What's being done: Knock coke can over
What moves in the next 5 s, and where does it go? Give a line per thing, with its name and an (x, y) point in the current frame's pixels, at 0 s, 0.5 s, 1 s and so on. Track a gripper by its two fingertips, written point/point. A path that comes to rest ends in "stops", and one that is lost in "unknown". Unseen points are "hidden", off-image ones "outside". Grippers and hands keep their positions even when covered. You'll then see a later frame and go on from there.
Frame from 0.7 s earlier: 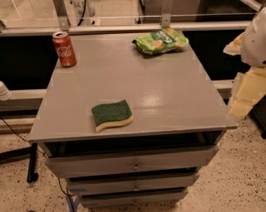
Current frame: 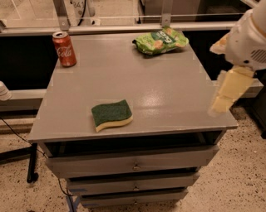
robot gripper: (212, 113)/(211, 50) (172, 100)/(176, 46) (138, 88)/(150, 42) (117, 81)/(135, 40) (115, 80)/(134, 40) (102, 76)/(124, 38) (86, 69)/(109, 34) (74, 62)/(96, 31) (68, 58)/(90, 29) (63, 56)/(85, 28) (61, 53)/(76, 34)

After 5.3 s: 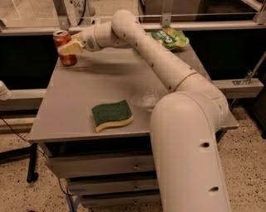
red coke can: (65, 48) (67, 47) (76, 46) (90, 46) (103, 49) (107, 59) (109, 67) (105, 68) (101, 73) stops
robot gripper: (59, 51)/(68, 39) (61, 50)/(70, 38) (71, 49)/(78, 37) (86, 51)/(90, 38) (101, 56)/(101, 42) (108, 67)/(105, 52) (111, 75)/(106, 60) (110, 75)/(100, 57) (111, 80)/(91, 52) (113, 82)/(89, 51) (115, 84)/(88, 50)

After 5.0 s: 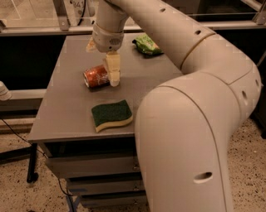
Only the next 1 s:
robot gripper: (115, 84)/(88, 50) (117, 85)/(98, 49) (123, 82)/(112, 45)

